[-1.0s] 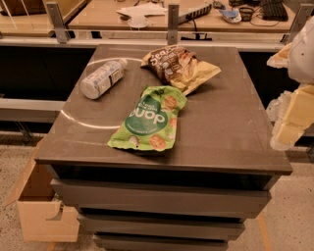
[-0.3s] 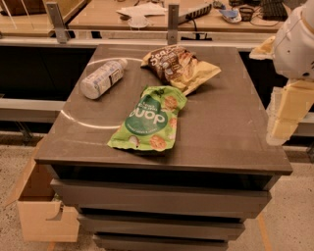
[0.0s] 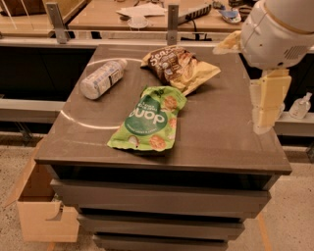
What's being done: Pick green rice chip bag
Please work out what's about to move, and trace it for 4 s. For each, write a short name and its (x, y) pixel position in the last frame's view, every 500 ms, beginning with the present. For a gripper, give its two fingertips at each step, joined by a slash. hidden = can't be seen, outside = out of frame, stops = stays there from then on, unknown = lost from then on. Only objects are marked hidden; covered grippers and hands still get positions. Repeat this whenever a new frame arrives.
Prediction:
green rice chip bag: (149, 119) (149, 119) (149, 119) (149, 119) (149, 119) (149, 119) (149, 119) (147, 111) (148, 97)
robot gripper: (214, 51)/(260, 132) (172, 60)/(236, 122) (154, 63)/(222, 119) (144, 66)/(209, 118) (129, 74)/(191, 113) (128, 87)/(183, 120) (135, 106)/(173, 125) (137, 100)/(166, 119) (139, 83)/(167, 103)

